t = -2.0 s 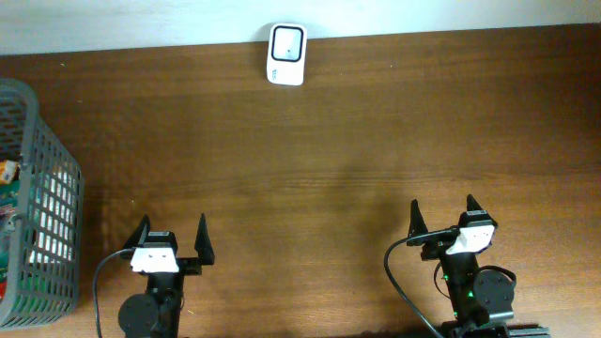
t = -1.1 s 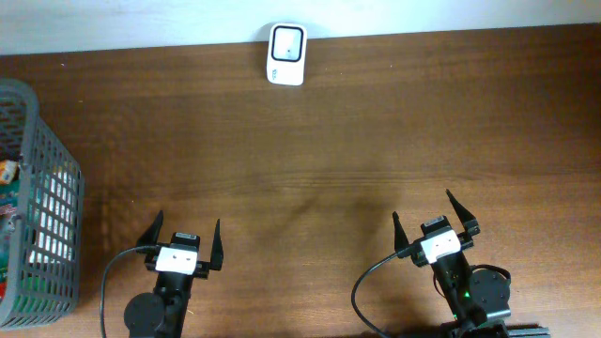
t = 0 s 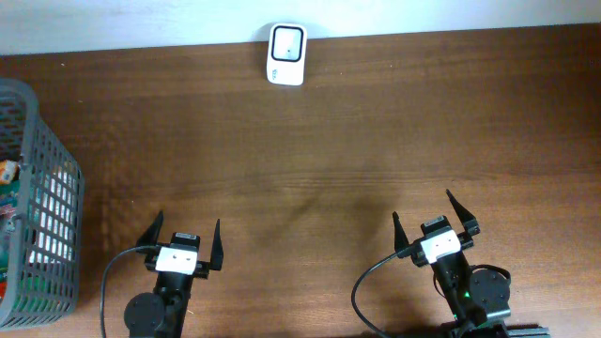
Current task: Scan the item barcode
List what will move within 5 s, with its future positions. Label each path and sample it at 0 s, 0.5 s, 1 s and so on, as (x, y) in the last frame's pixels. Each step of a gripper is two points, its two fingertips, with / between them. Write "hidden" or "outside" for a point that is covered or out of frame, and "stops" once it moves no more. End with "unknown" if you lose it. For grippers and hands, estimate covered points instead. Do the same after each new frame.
robot's left gripper: (161, 217)/(215, 223) (161, 217)/(215, 223) (161, 217)/(215, 223) (161, 217)/(215, 223) (161, 217)/(215, 223) (156, 213)/(212, 219) (115, 141)/(187, 153) (142, 99)/(201, 108) outside/(5, 143) outside outside/(11, 267)

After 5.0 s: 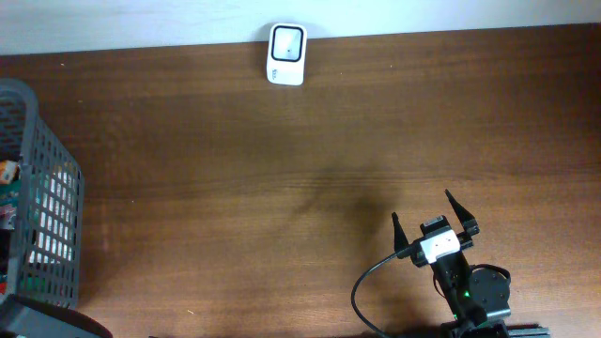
jar with green lid: (33, 287) hidden hidden hidden (87, 109) (260, 160) (252, 203) (256, 211) stops
robot's left gripper: outside/(11, 267) (4, 334)/(24, 280) (21, 331)/(34, 296) outside (51, 118)/(87, 90) (237, 138)/(270, 131) (262, 155)/(292, 150) (103, 92)/(154, 63) outside outside/(18, 221) (17, 255)/(42, 228)

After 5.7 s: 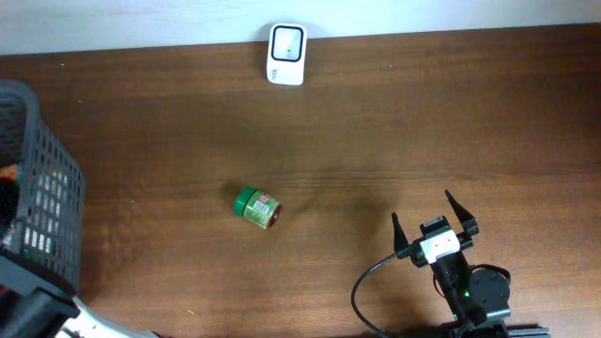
white tube with gold cap: (45, 211) (104, 187) (162, 162) (198, 161) (201, 189) stops
dark green 3M gloves pack: (9, 239) (9, 239) (9, 239) (9, 239) (9, 239) hidden (9, 239) (9, 239) (59, 187) (110, 135) (160, 83)
robot's left gripper: (23, 220)/(23, 220) outside (99, 112)/(99, 112) (203, 167)/(203, 167) (189, 165)/(213, 152) outside outside (6, 270)/(36, 248) (14, 262)/(14, 262) outside (175, 84)/(175, 84)

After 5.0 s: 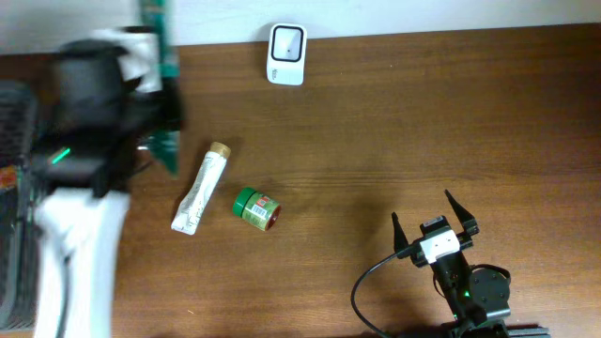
dark green 3M gloves pack: (160, 83) (271, 139) (338, 173) stops
light teal wipes packet: hidden hidden (43, 199) (43, 199) (43, 199) (40, 197) (33, 191) (24, 161) (97, 109) (281, 154) (350, 202)
robot's left gripper: (175, 84)/(175, 84) (322, 142)/(322, 142) (327, 135)/(363, 162) outside/(26, 72) outside outside/(19, 197) (21, 211)/(25, 209) outside (106, 111)/(108, 111) (294, 152)/(295, 152) (349, 202)/(351, 202)

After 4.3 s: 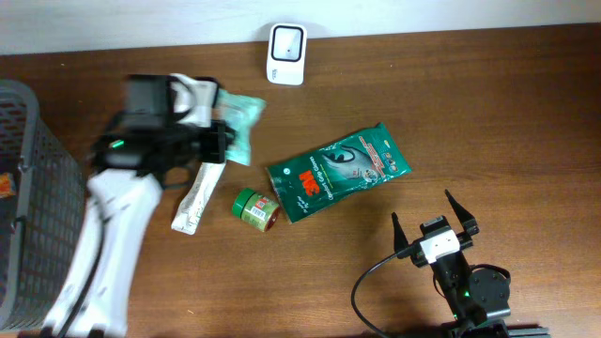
light teal wipes packet: (236, 127) (349, 194) (351, 214) stops
robot's left gripper: (233, 133)/(234, 133) (343, 196)/(343, 196) (330, 191)/(354, 194) (98, 76)/(134, 65) outside outside outside/(4, 178) outside outside (122, 101)/(122, 101) (239, 173)/(239, 173)

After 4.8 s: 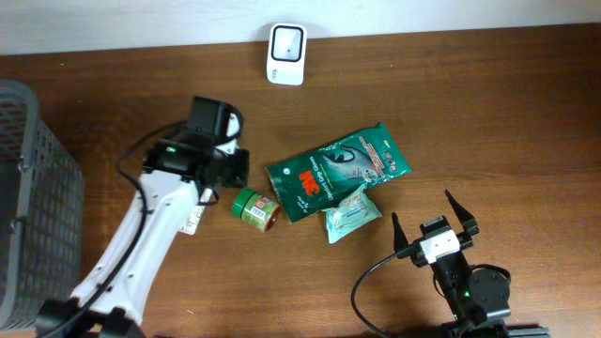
robot's left gripper: (230, 165)/(230, 165) (227, 176)/(256, 178) (160, 122)/(198, 120) (128, 127)/(177, 123) stops
robot's right gripper: (397, 214)/(443, 193) (397, 214)/(443, 193) (397, 214)/(443, 193) (394, 215)/(441, 195) (390, 192)/(436, 169) (329, 205)/(363, 185) (304, 221)/(338, 201) (328, 220)/(348, 211) (338, 229)/(355, 220) (342, 222)/(342, 222) (329, 213)/(347, 204)

